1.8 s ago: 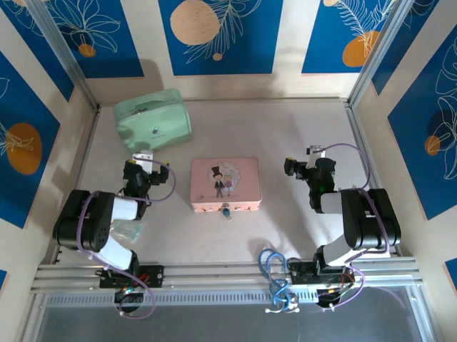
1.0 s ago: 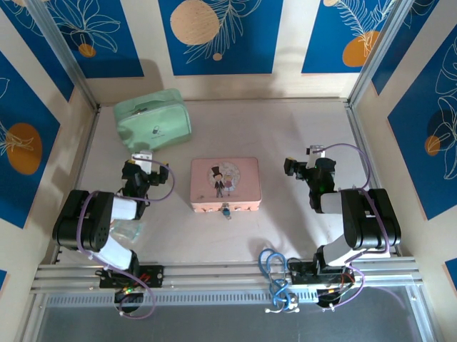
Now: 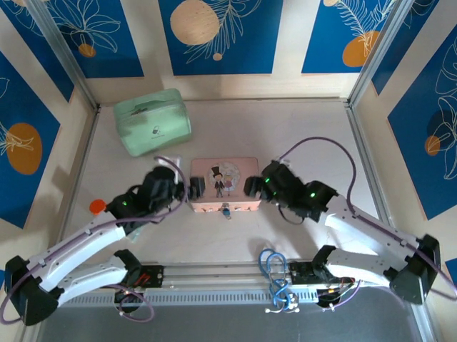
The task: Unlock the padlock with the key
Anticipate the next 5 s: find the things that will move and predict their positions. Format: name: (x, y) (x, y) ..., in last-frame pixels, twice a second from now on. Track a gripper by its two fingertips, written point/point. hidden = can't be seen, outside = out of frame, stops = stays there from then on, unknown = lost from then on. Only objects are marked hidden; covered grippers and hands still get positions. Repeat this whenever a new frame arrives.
robot's left gripper: (171, 172)/(197, 173) (176, 203)/(200, 201) (189, 202)/(210, 198) (193, 201)/(212, 195) (193, 198)/(211, 192) (190, 193)/(207, 188) (187, 186)/(202, 180) (180, 201)/(191, 195) (180, 206)/(190, 199) (179, 206)/(189, 200) (180, 211)/(189, 205)
robot's right gripper: (251, 185)/(277, 190) (215, 216)/(241, 215) (220, 212)/(239, 213) (223, 208)/(240, 208) (222, 204)/(239, 203) (220, 200)/(236, 199) (217, 201)/(231, 201) (219, 201)/(230, 201) (221, 200)/(231, 200) (223, 199)/(229, 199) (224, 204)/(228, 204)

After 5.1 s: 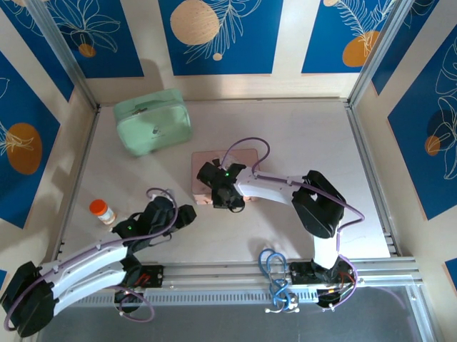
robot's left gripper: (183, 212)/(193, 207) (203, 217)/(211, 215) (199, 210)/(205, 208) (191, 211)/(197, 209) (192, 215)/(198, 213) (191, 217)/(197, 215) (191, 217)/(197, 215) (197, 214)/(203, 213) (213, 209)/(221, 209) (220, 207)/(224, 207) (219, 205)/(223, 205)
robot's right gripper: (224, 204)/(228, 204) (223, 205)/(225, 205) (222, 210)/(238, 208) (217, 202)/(231, 202) (220, 200)/(231, 200) (223, 199)/(232, 199) (223, 196)/(232, 196) (226, 193)/(229, 193) (226, 199)/(230, 199) (223, 201)/(227, 202) (221, 199)/(225, 199)

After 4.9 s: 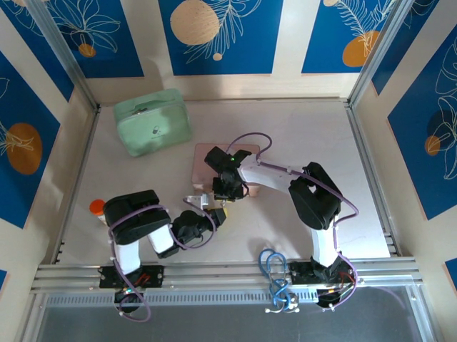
robot's left gripper: (219, 205)/(223, 205) (213, 206)/(217, 205) (218, 203)/(221, 203) (220, 201)/(221, 201) (208, 200)/(211, 200) (216, 197)/(219, 196) (219, 196)/(220, 196) stops
robot's right gripper: (221, 199)/(225, 200) (219, 196)/(223, 197) (219, 197)/(223, 198) (218, 197)/(222, 198) (218, 196)/(221, 197) (218, 196)/(222, 197) (219, 195)/(223, 196) (218, 194)/(222, 195) (211, 195)/(224, 200) (215, 196)/(226, 200) (219, 193)/(226, 195)

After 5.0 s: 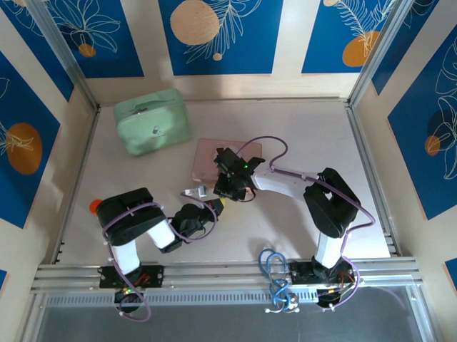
robot's right gripper: (219, 193)/(226, 195) (221, 193)/(225, 195) (221, 194)/(225, 195) (222, 194)/(226, 195) (223, 194)/(227, 195) (228, 194)/(229, 195) (214, 191)/(232, 199) (219, 189)/(237, 198) (222, 192)/(233, 197) (224, 199)/(232, 202) (229, 200)/(231, 201)

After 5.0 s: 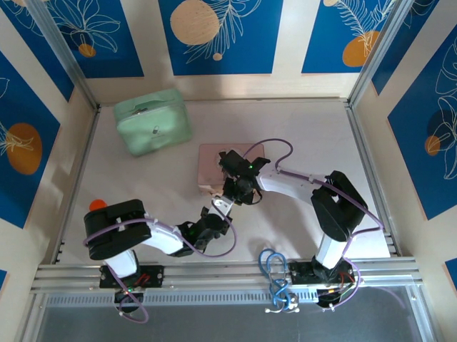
robot's left gripper: (226, 202)/(226, 202) (214, 198)/(235, 207) (191, 178)/(209, 180) (201, 169)/(207, 169) (213, 168)/(214, 168) (215, 168)/(216, 168) (208, 173)/(211, 173) (207, 173)/(216, 172) (205, 173)/(216, 172) (194, 172)/(207, 171) (197, 174)/(208, 173)
robot's right gripper: (229, 200)/(231, 201) (230, 200)/(231, 201) (230, 200)/(231, 200) (230, 199)/(231, 200) (231, 201)/(232, 201) (233, 199)/(233, 200) (233, 199)/(234, 199) (234, 199)/(235, 199) (233, 199)/(234, 199) (232, 198)/(233, 198) (238, 196)/(238, 196)

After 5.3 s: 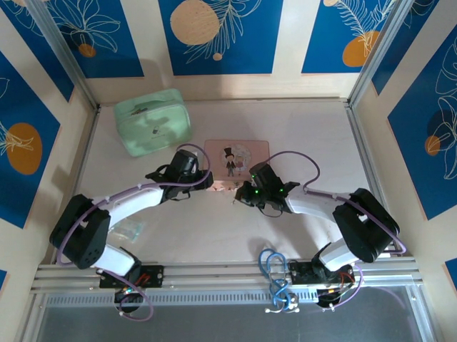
robot's left gripper: (198, 176)/(208, 174) (202, 172)/(212, 170) (206, 176)/(213, 175) (200, 182)/(211, 179) (199, 180)/(208, 178) (217, 187)/(226, 186) (215, 187)/(225, 185) (213, 183)/(223, 181) (206, 180)/(217, 178) (206, 186)/(216, 183) (206, 185)/(216, 183)

